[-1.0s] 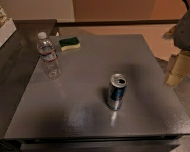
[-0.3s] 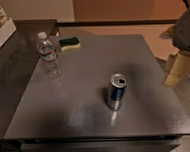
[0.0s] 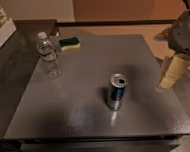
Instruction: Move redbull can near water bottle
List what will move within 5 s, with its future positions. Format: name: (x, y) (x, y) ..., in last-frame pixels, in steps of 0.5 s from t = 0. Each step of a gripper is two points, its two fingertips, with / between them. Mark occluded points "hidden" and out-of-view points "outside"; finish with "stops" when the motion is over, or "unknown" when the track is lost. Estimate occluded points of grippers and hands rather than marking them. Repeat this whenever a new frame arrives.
blue and silver Red Bull can: (117, 92) (117, 92) (117, 92) (117, 92) (117, 92) (110, 82) (102, 72) (94, 64) (83, 61) (73, 64) (67, 65)
robot gripper: (160, 90)/(155, 39) (144, 96)/(140, 45) (131, 104)/(126, 52) (126, 105)/(121, 61) (119, 96)/(116, 75) (112, 86)/(110, 66) (104, 75)/(104, 57) (95, 66)/(96, 51) (83, 64)/(87, 48) (72, 66)/(76, 51) (65, 68)/(69, 52)

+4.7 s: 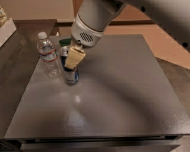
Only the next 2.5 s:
blue and silver Red Bull can: (69, 64) (66, 65) (62, 66) (63, 67) stops
robot gripper: (68, 67)/(72, 52) (64, 68)/(68, 53) (60, 69)/(64, 53) (61, 70)/(65, 55) (62, 70)/(66, 55) (60, 77)/(64, 46)

